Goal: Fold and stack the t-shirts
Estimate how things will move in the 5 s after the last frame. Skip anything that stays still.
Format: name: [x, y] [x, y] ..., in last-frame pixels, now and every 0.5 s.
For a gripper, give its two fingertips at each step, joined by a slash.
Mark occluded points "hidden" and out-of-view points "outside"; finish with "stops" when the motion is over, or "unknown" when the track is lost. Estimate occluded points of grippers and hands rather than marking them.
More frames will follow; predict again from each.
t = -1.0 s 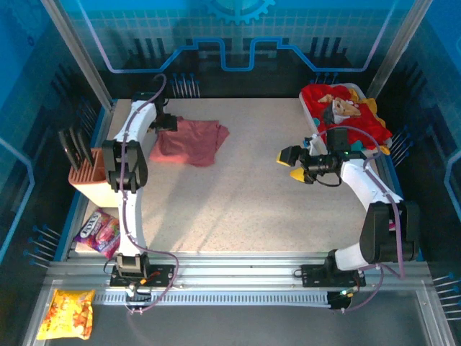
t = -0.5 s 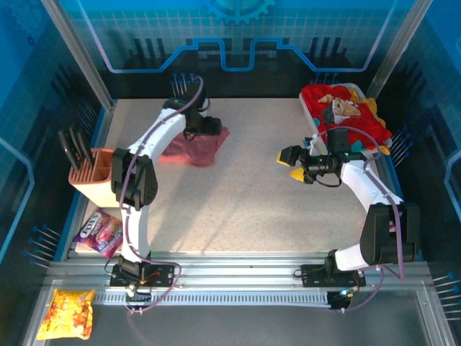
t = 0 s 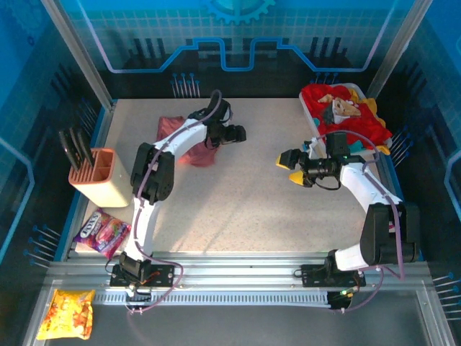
dusty pink folded t-shirt: [187, 141] [187, 141] [187, 141] [184, 141] [183, 141] [182, 141] [174, 139] [165, 139] [158, 138] [153, 138] [154, 138]
robot's left gripper: [226, 142]/[242, 139] [226, 143]/[242, 139] [213, 140]/[229, 136] [210, 142]/[226, 139] [219, 136]/[235, 133] [221, 142]/[238, 140] [205, 142]/[222, 140] [195, 140]/[212, 139] [188, 139]/[205, 137] [182, 140]/[199, 136] [185, 137]/[201, 131]

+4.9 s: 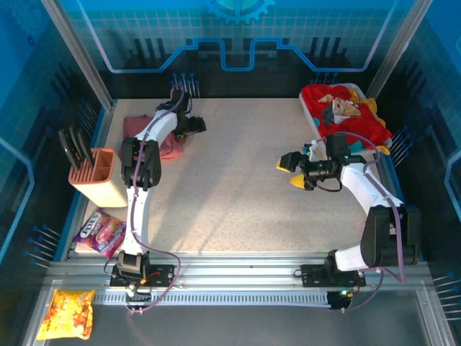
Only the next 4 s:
robot's left gripper: [185, 137]/[201, 131] [187, 135]/[207, 130] [189, 125]/[210, 120] [170, 140]/[195, 139] [151, 161]/[176, 160] [152, 164]/[176, 164] [148, 162]/[172, 161] stops
robot's right gripper: [277, 167]/[290, 181] [277, 166]/[289, 179] [279, 161]/[293, 172] [294, 153]/[317, 153] [296, 165]/[321, 160] [302, 164]/[326, 160] [294, 166]/[317, 161] [298, 161]/[322, 158] [296, 162]/[320, 158]

